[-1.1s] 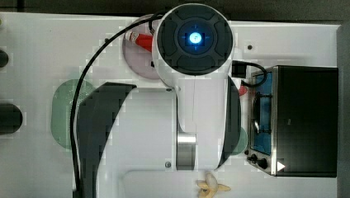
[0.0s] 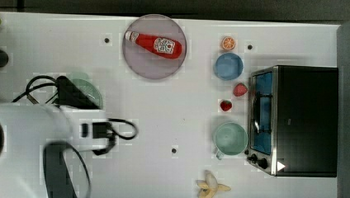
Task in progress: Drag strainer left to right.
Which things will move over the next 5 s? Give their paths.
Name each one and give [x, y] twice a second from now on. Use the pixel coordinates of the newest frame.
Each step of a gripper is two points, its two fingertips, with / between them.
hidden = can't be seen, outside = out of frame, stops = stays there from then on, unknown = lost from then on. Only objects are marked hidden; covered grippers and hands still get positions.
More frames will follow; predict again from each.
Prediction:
green oval strainer: [77, 114] [77, 114] [77, 114] [81, 117] [85, 117] [102, 116] [125, 115] [150, 116] [170, 118] [187, 117] [189, 118]
gripper: [106, 136]/[81, 111] [76, 151]/[65, 126] [78, 142]/[76, 118] [102, 132]/[102, 110] [105, 131]/[106, 108] [119, 136]/[120, 114] [140, 127]/[143, 105] [163, 130]/[165, 108] [183, 129]/[186, 107] [202, 128]/[205, 106] [200, 132]/[196, 110]

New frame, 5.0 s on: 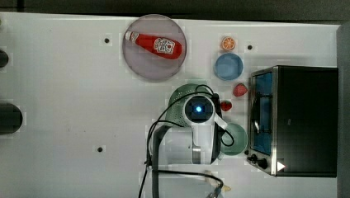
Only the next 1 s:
gripper: [201, 132]/[197, 110] [194, 127]/[183, 102] [205, 146]/[184, 115]

